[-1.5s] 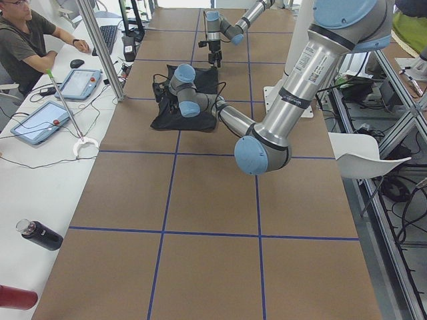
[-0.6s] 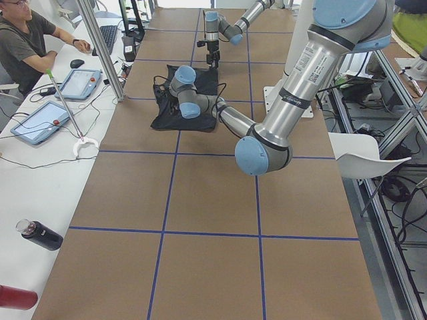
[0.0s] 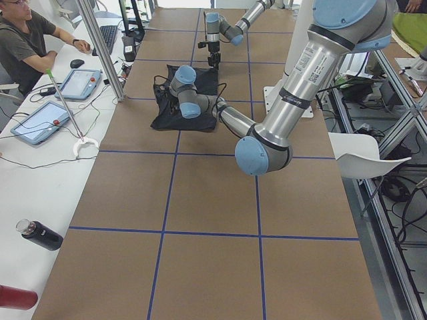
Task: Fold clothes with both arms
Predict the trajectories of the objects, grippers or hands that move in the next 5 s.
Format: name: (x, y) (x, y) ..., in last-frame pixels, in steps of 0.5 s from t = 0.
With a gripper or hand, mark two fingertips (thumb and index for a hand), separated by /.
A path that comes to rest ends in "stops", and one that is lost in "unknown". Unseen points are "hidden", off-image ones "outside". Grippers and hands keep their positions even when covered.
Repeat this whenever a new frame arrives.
black garment: (187, 99) (195, 98) (203, 97) (209, 96) (213, 96) (216, 96) stops
human hand: (87, 51)/(91, 51) (86, 50)/(90, 51) (86, 50)/(90, 51) (86, 50)/(90, 50) (86, 50)/(90, 50) (86, 49)/(90, 49) (86, 49)/(90, 49) (77, 38)/(78, 36) (60, 18)/(58, 15) (56, 13)/(54, 9) (53, 10)/(51, 5)
robot's left gripper: (170, 112)/(167, 97) (170, 112)/(167, 96) (171, 111)/(167, 95) (171, 110)/(167, 95) (175, 110)/(171, 95) (189, 119)/(185, 103) (205, 128)/(201, 113) (210, 131)/(206, 117) (211, 132)/(208, 119) stops
robot's right gripper: (214, 72)/(218, 70) (220, 69)/(220, 69) (240, 67)/(240, 67) (257, 72)/(257, 72) (262, 71)/(262, 71) (244, 68)/(247, 67) (230, 63)/(234, 63) (227, 62)/(231, 62) stops

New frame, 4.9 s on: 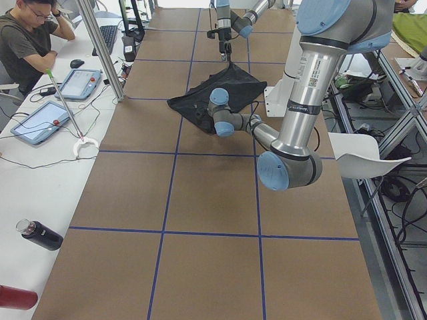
black garment: (218, 96) (217, 97) (216, 98) (215, 99) (207, 101) (200, 102) (195, 103) stops
human hand: (53, 10)/(51, 5) (53, 9)/(51, 4) (52, 8)/(50, 3) (51, 7)/(49, 2) (50, 5)/(47, 2) (52, 6)/(49, 3) (65, 17)/(63, 13) (83, 53)/(87, 53) (84, 52)/(89, 53) stops
robot's left gripper: (212, 131)/(209, 120) (211, 127)/(210, 123) (210, 124)/(210, 124) (195, 126)/(195, 126) (175, 120)/(175, 120) (160, 118)/(159, 117) (153, 115)/(153, 114) (150, 115)/(149, 103) (161, 116)/(162, 100) (167, 117)/(168, 100) (167, 116)/(168, 100)
robot's right gripper: (225, 61)/(230, 61) (224, 60)/(229, 61) (224, 60)/(228, 60) (222, 58)/(226, 59) (221, 57)/(226, 58) (220, 57)/(225, 58) (219, 56)/(224, 57) (217, 57)/(221, 58) (220, 70)/(220, 67) (225, 79)/(223, 73) (228, 82)/(224, 73)

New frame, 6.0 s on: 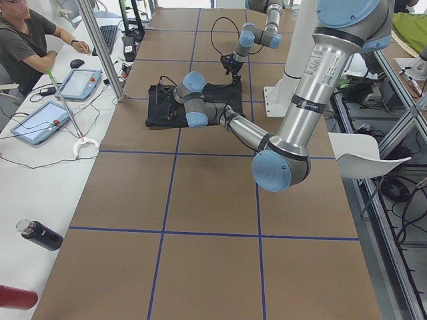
robot's right gripper: (233, 85)/(228, 75) (230, 84)/(225, 74) (226, 79)/(221, 69) (223, 75)/(218, 66) (225, 81)/(219, 72) (228, 84)/(222, 75) (226, 84)/(223, 78) stops

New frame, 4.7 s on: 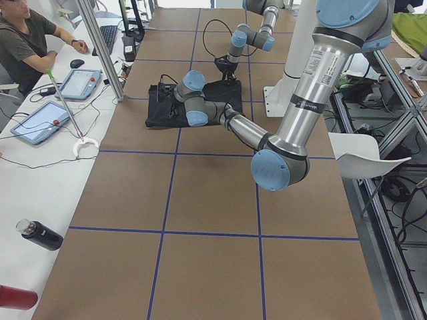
robot's right gripper: (228, 86)/(224, 80) (229, 86)/(225, 80) (226, 84)/(226, 83) (224, 82)/(224, 82) (225, 82)/(225, 81) (226, 80)/(226, 80) (225, 80)/(224, 78) (225, 82)/(222, 74) (221, 84)/(217, 76) (219, 85)/(215, 76) (215, 82)/(212, 73)

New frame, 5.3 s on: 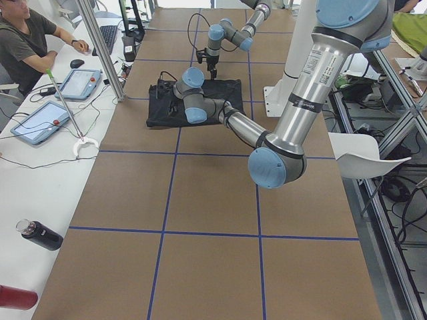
robot's left gripper: (169, 112)/(169, 95) (169, 112)/(169, 95) (169, 112)/(169, 96) (169, 114)/(169, 97) (169, 113)/(169, 97) (170, 113)/(170, 96) (171, 110)/(172, 93) (185, 101)/(185, 83) (211, 105)/(208, 89) (228, 111)/(223, 96) (238, 118)/(233, 103)
robot's right gripper: (213, 80)/(210, 71) (211, 78)/(207, 69) (199, 81)/(196, 72) (188, 86)/(185, 76) (185, 84)/(183, 74) (183, 78)/(181, 69) (185, 73)/(183, 65) (198, 67)/(197, 61) (207, 64)/(208, 60) (212, 66)/(213, 63) (213, 66)/(214, 64)

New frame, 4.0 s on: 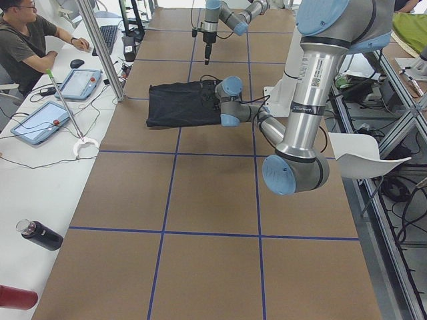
robot's left gripper: (214, 106)/(210, 89) (229, 112)/(224, 96) (239, 118)/(234, 104) (242, 121)/(236, 106) (241, 119)/(237, 108) (239, 115)/(238, 111) (239, 118)/(236, 109) (239, 118)/(235, 109) (237, 113)/(236, 112) (237, 110)/(236, 109) (237, 108)/(237, 108)
robot's right gripper: (208, 65)/(209, 60) (212, 66)/(213, 63) (213, 66)/(214, 64) (213, 66)/(214, 64) (214, 67)/(215, 64) (214, 67)/(215, 64) (214, 67)/(215, 64) (214, 67)/(215, 64) (215, 67)/(216, 64) (220, 73)/(224, 70) (229, 80)/(232, 75)

